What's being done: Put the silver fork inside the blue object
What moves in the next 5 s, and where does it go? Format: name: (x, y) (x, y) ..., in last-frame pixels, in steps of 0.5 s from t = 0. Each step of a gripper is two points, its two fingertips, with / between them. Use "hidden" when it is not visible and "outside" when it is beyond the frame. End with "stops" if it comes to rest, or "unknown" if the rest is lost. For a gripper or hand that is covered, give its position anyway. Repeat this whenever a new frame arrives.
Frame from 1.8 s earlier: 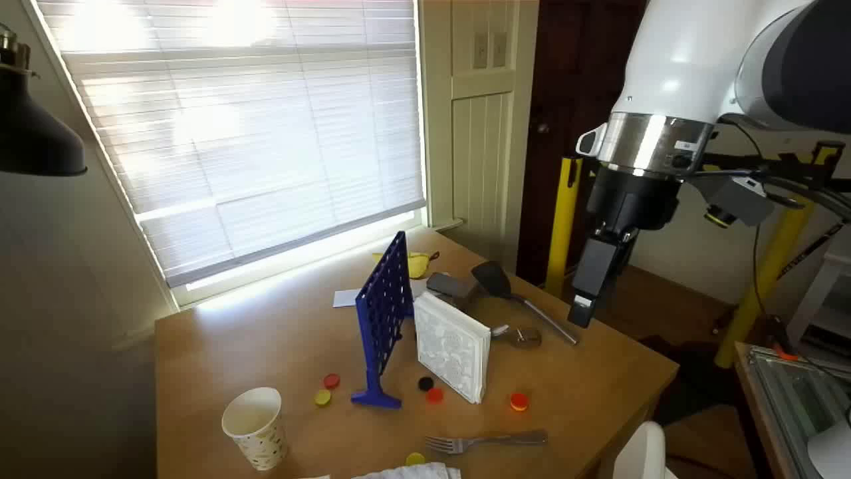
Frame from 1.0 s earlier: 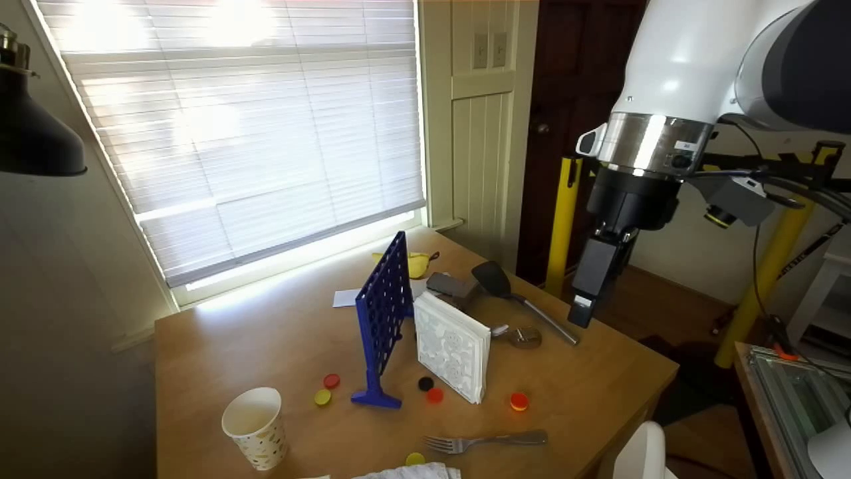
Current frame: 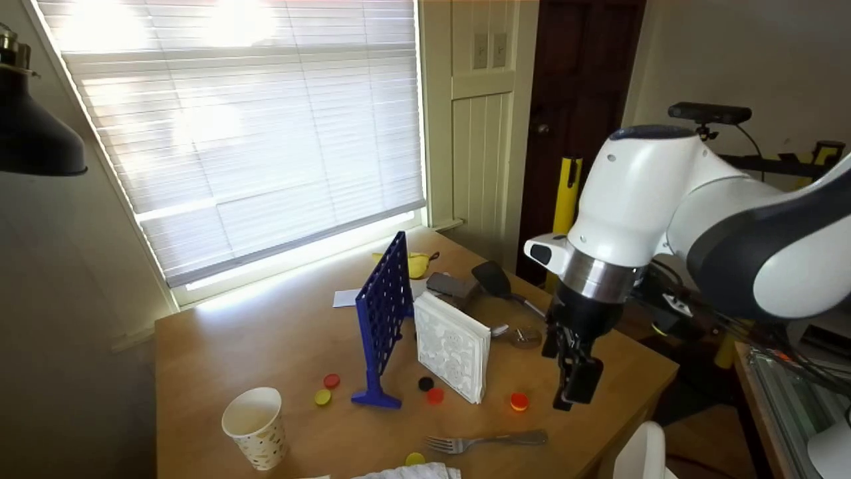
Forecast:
silver fork: (485, 442) (485, 442) (485, 442) (485, 442) (485, 442) (485, 442) (485, 442) (485, 441) (472, 440) (440, 380) (400, 280)
gripper: (548, 356)/(558, 403) (541, 361)/(554, 410) (527, 376)/(539, 424) (497, 401)/(510, 450) (478, 420)/(486, 456) (469, 431)/(474, 457) (467, 432)/(470, 452) (470, 434)/(472, 445) (467, 440)/(468, 445) (399, 402)/(399, 408) (354, 274)/(352, 279)

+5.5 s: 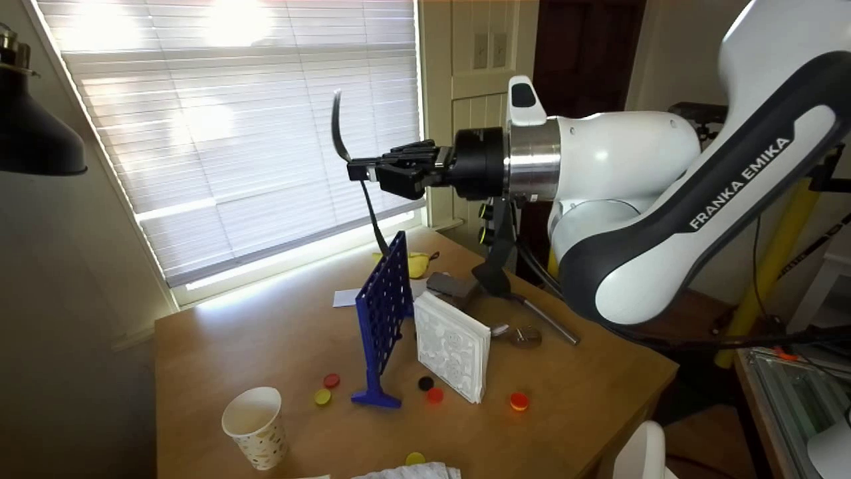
silver fork: (358, 173) (362, 182) (364, 193) (359, 205) (335, 204) (337, 228) stops
gripper: (351, 169)/(349, 171) (357, 175)/(354, 177) (357, 184)/(355, 186) (350, 198)/(348, 200) (329, 198)/(327, 200) (332, 226)/(329, 228) stops

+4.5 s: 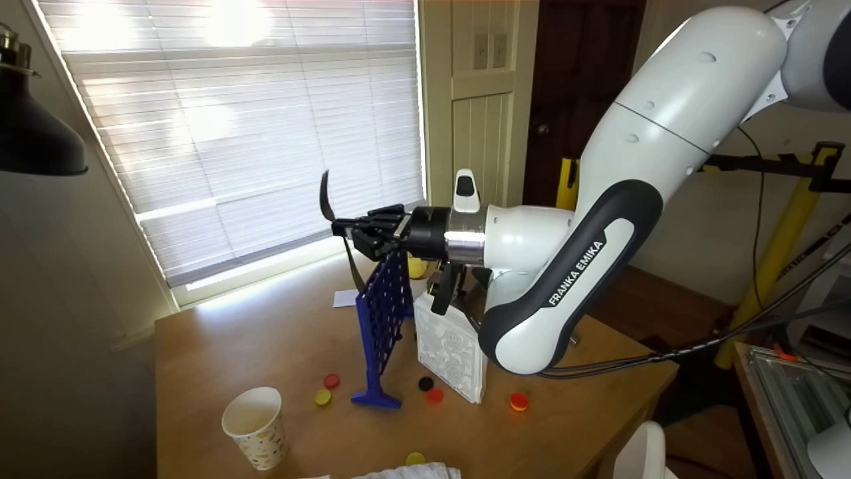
silver fork: (342, 233) (342, 233) (342, 233) (344, 231) (347, 233) (351, 237) (354, 242) (355, 249) stops
gripper: (335, 227)/(333, 230) (335, 227)/(333, 230) (335, 227)/(333, 230) (336, 225)/(334, 228) (343, 223)/(340, 225) (343, 226)/(341, 228) (348, 237)/(346, 240) (351, 244)/(349, 247) (357, 236)/(344, 249) (363, 209)/(342, 230) (375, 154)/(351, 170)

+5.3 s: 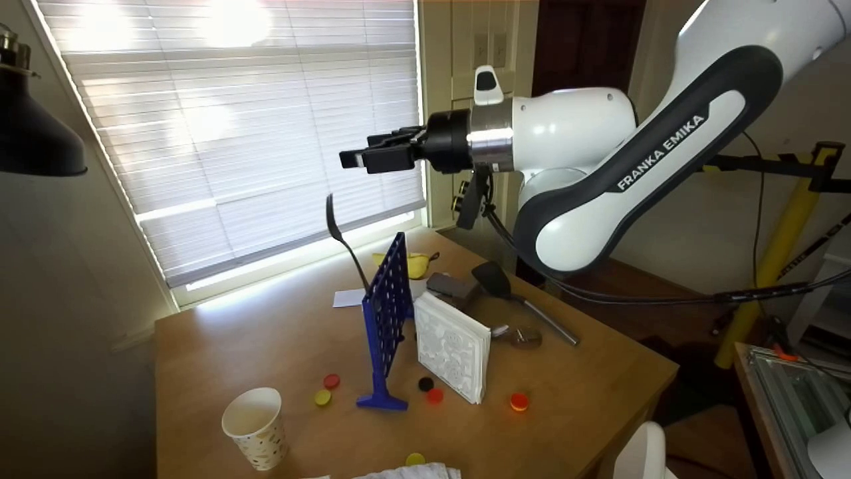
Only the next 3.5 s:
gripper: (367, 143)/(342, 159) (363, 93)/(334, 101) (393, 74)/(367, 81) (391, 82)/(366, 92) (357, 81)/(336, 107) (347, 87)/(325, 117) (387, 68)/(367, 98) (405, 78)/(382, 100)

